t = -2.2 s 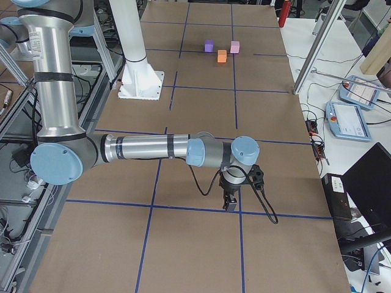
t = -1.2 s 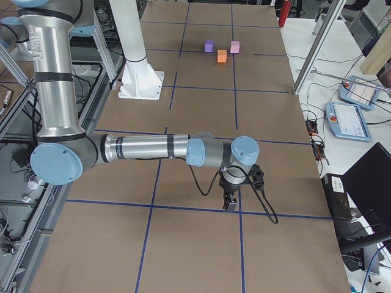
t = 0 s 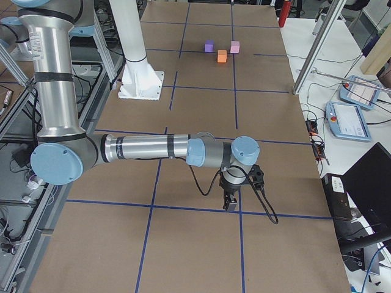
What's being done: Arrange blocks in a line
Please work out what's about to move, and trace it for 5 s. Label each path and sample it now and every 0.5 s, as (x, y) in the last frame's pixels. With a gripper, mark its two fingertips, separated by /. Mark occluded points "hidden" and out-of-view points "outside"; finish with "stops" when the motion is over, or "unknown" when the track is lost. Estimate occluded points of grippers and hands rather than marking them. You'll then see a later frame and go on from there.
orange block: (222, 56) (222, 56) (222, 56) (222, 56) (222, 56) (222, 56) (222, 56) (222, 56) (222, 56) (224, 53) (229, 44)
robot's left gripper: (230, 15)/(231, 18) (227, 35)/(228, 39) (219, 48)/(220, 53) (219, 50)/(220, 56) (217, 52)/(219, 58) (217, 54)/(218, 60) (217, 54)/(219, 60) (218, 54)/(219, 60) (219, 55)/(219, 61) (220, 54)/(221, 58) (226, 42)/(226, 46)

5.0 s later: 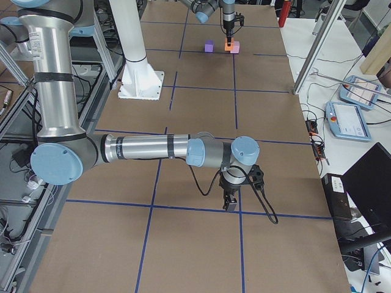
robot's left gripper: (226, 42)/(226, 46) (225, 37)/(225, 41) (223, 38)/(223, 42) (223, 40)/(223, 44) (223, 42)/(223, 46) (222, 44)/(223, 48) (221, 46)/(222, 49) stops

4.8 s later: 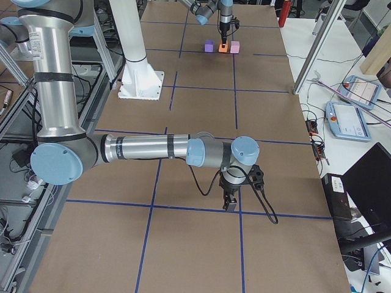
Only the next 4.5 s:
robot's left gripper: (220, 46)/(220, 50) (219, 46)/(220, 50) (219, 45)/(220, 50) (219, 43)/(219, 48) (220, 37)/(221, 42) (225, 24)/(224, 29) (227, 8)/(226, 14) outside/(224, 3) outside/(221, 0) outside/(218, 1)

